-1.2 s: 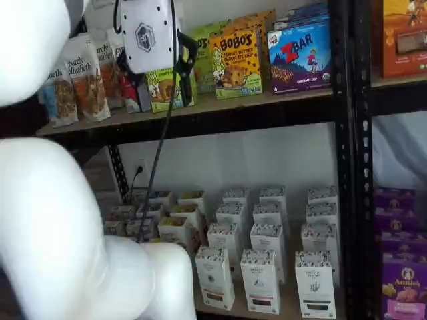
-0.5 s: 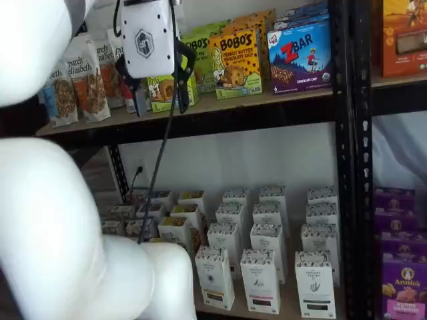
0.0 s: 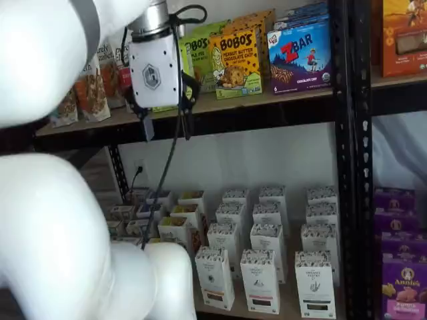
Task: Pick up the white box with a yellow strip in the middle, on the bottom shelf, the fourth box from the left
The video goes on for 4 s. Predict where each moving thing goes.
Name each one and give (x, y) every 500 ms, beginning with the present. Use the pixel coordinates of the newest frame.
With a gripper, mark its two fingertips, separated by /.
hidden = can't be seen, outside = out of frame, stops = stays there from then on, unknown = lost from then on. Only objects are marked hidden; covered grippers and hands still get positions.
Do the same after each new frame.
gripper: (151, 132)/(188, 130) (162, 154)/(197, 152) (166, 167)/(199, 165) (171, 179)/(201, 176) (176, 192)/(205, 191) (184, 206)/(211, 208) (186, 215)/(213, 218) (188, 228)/(213, 230) (192, 234)/(217, 235)

